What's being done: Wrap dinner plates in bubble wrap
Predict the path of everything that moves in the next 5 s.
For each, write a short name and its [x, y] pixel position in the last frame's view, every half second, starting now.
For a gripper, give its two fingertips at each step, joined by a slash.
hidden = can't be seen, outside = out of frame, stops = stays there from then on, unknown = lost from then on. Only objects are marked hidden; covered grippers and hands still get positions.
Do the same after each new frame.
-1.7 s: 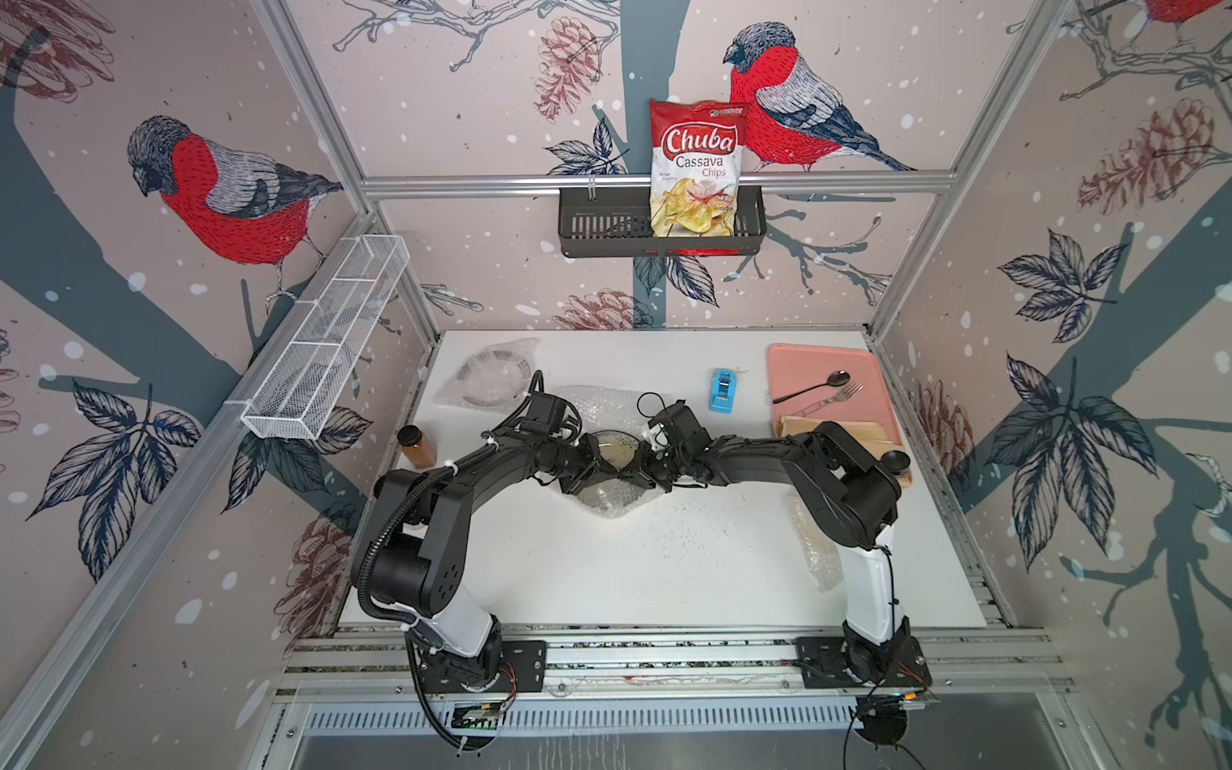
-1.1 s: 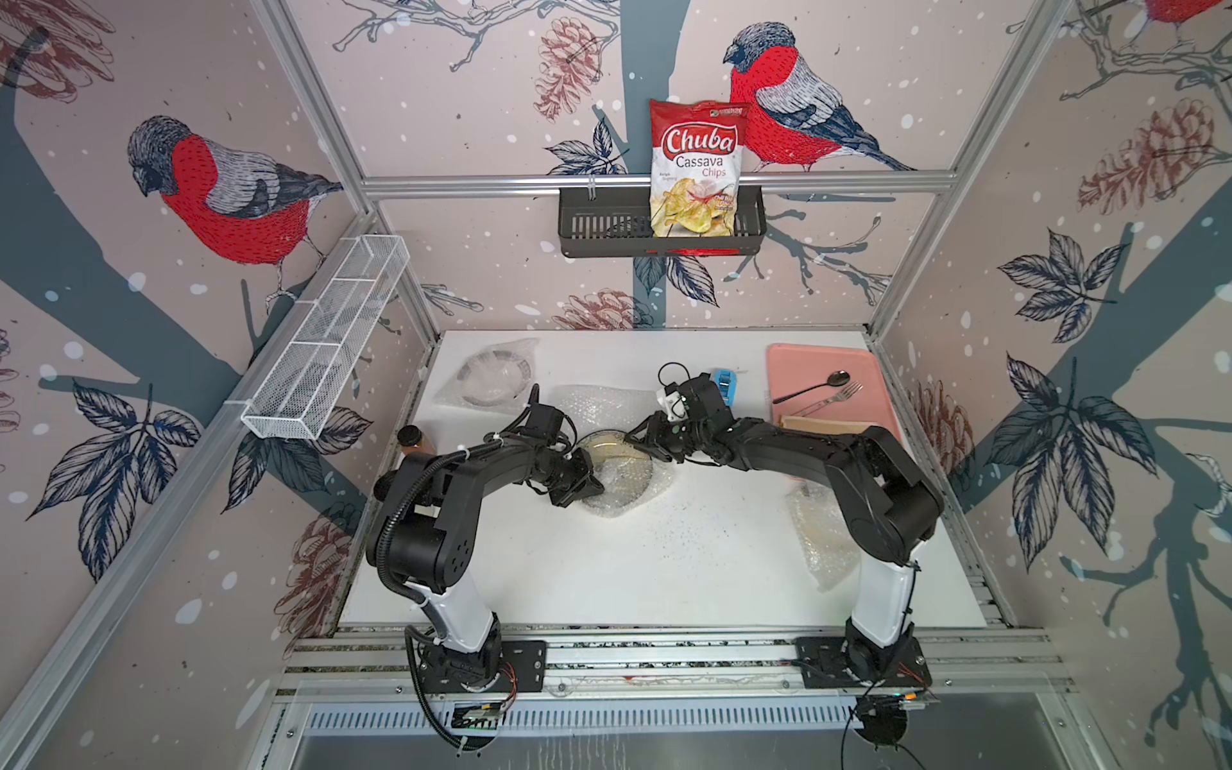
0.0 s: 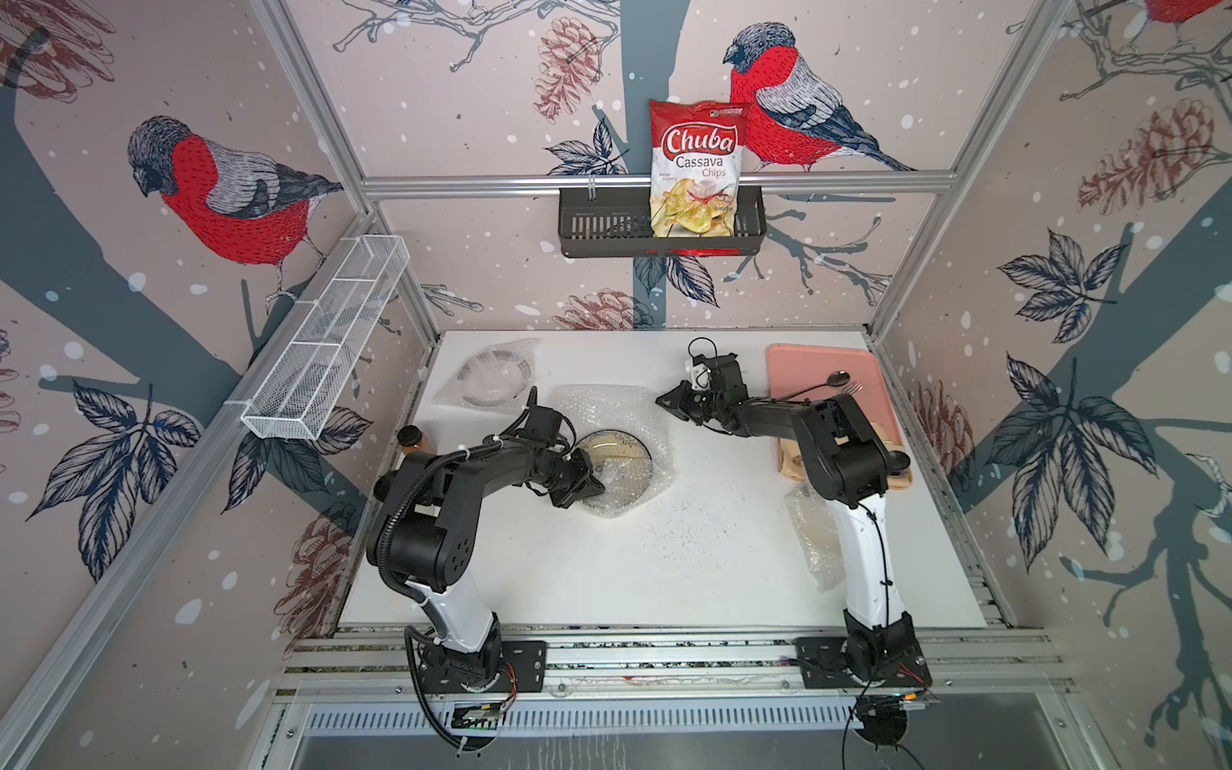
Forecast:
clear bubble wrap sheet: [610, 449] [605, 451] [601, 453] [598, 455] [597, 456] [597, 456] [595, 458] [599, 468] stops
robot's left gripper: [603, 489]/[603, 489] [602, 488]/[602, 488] [602, 488]/[602, 488] [586, 476]/[593, 469] [537, 418]/[553, 396] [551, 406]/[558, 395] [564, 395]/[564, 395] [587, 445]/[587, 445] [602, 477]/[602, 477] stops
robot's right gripper: [656, 401]/[657, 401] [633, 410]/[633, 410] [607, 471]/[607, 471] [603, 483]/[603, 483] [602, 484]/[602, 484] [604, 482]/[604, 482] [602, 479]/[602, 479] [600, 474]/[600, 474] [607, 470]/[609, 471] [623, 464]/[627, 465] [608, 464]/[608, 465]

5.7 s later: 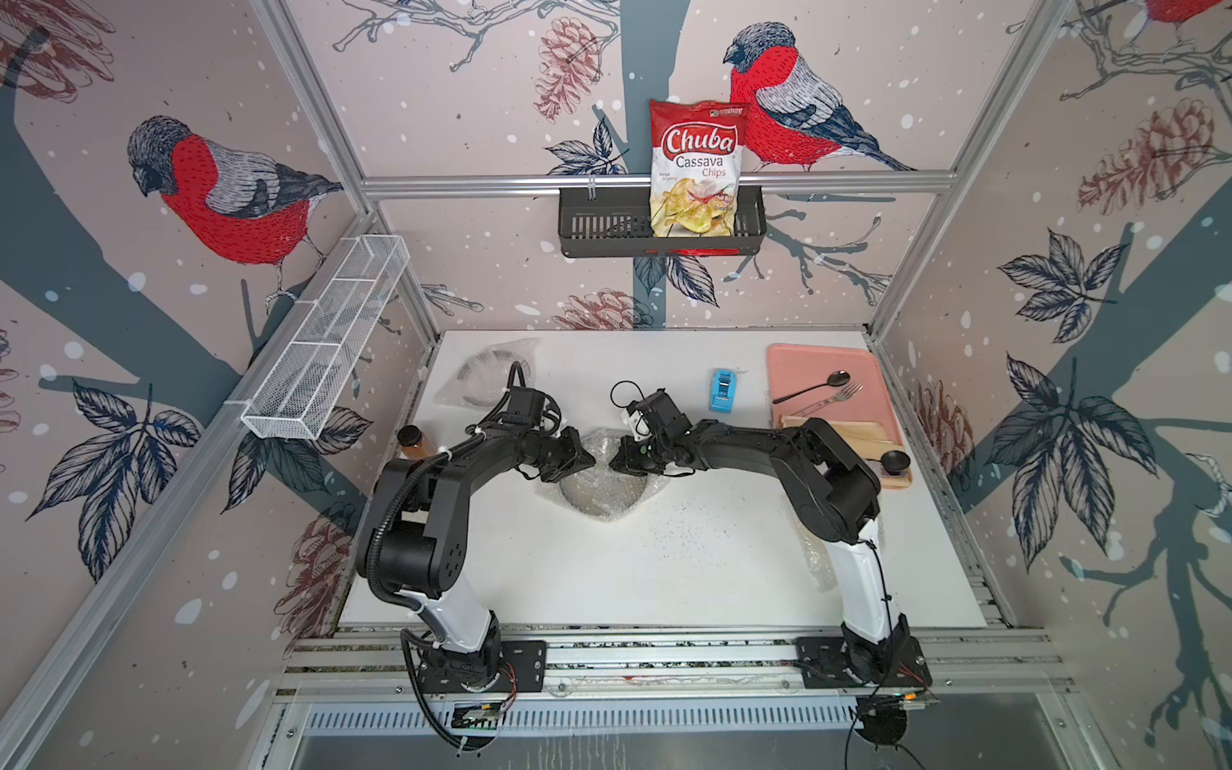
robot's right gripper: [612, 467]/[612, 467] [615, 462]/[617, 462] [701, 413]/[710, 418] [731, 386]/[745, 391] [720, 386]/[734, 391] [714, 388]/[728, 392] [714, 389]/[724, 391] [722, 392]/[722, 392] [719, 385]/[719, 385] [721, 386]/[721, 386] [708, 396]/[708, 396]

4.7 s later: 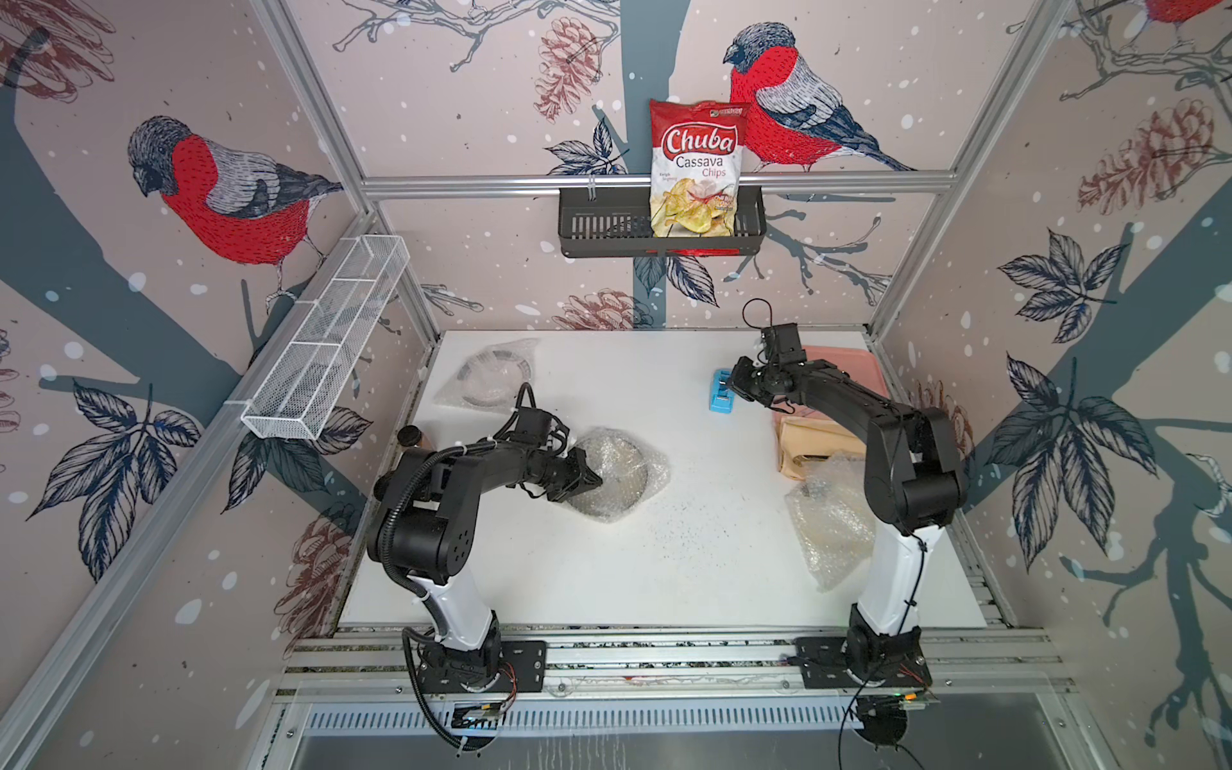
robot's right gripper: [727, 384]/[727, 384] [671, 415]/[671, 415] [597, 467]/[597, 467] [602, 477]/[602, 477] [603, 467]/[603, 467] [599, 474]/[599, 474] [601, 475]/[601, 475] [619, 466]/[631, 465] [684, 416]/[698, 420] [733, 378]/[745, 383] [730, 373]/[733, 373]

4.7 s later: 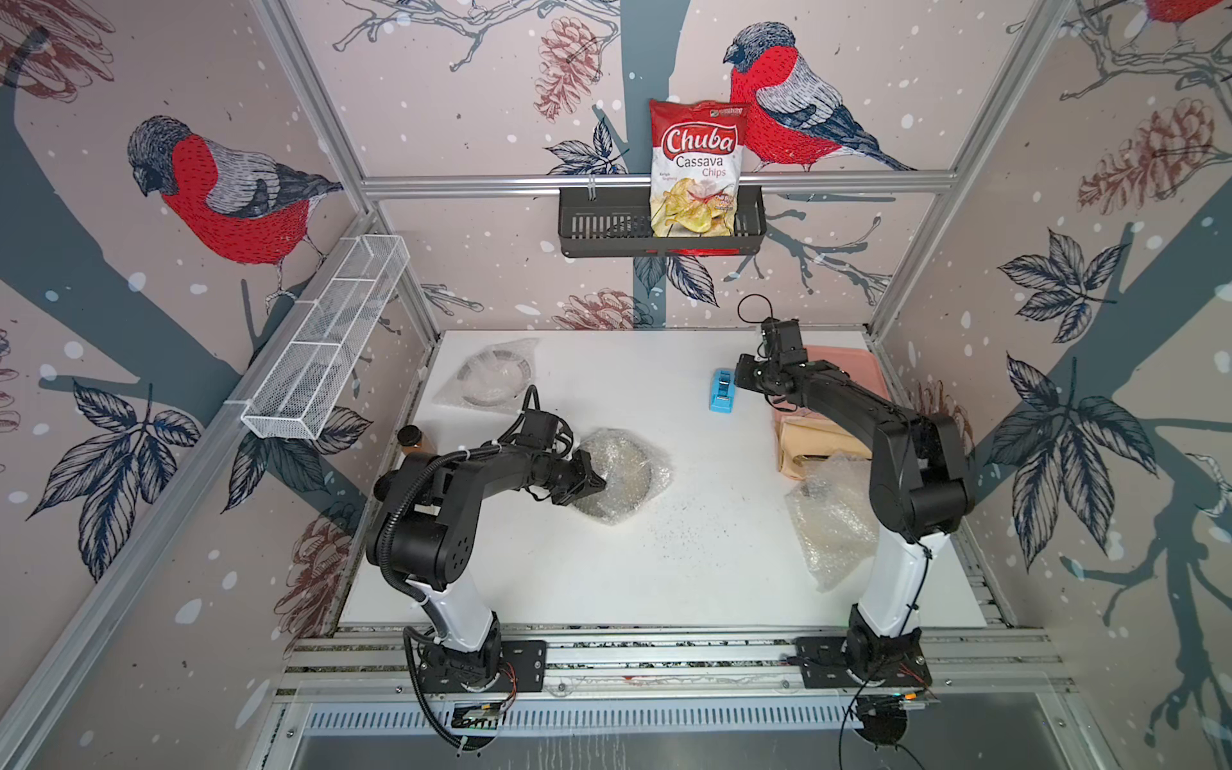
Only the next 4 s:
robot's left gripper: [605, 486]/[605, 486] [604, 484]/[604, 484] [605, 483]/[605, 483] [604, 483]/[604, 483] [594, 460]/[598, 457] [543, 468]/[562, 456] [488, 462]/[532, 448] [468, 443]/[516, 429] [467, 452]/[512, 442]
robot's right gripper: [737, 372]/[744, 374] [726, 375]/[728, 375] [726, 372]/[729, 373] [727, 367]/[734, 367] [729, 379]/[740, 377] [745, 408]/[774, 408] [815, 441]/[864, 456] [830, 431]/[879, 449] [834, 443]/[882, 458]

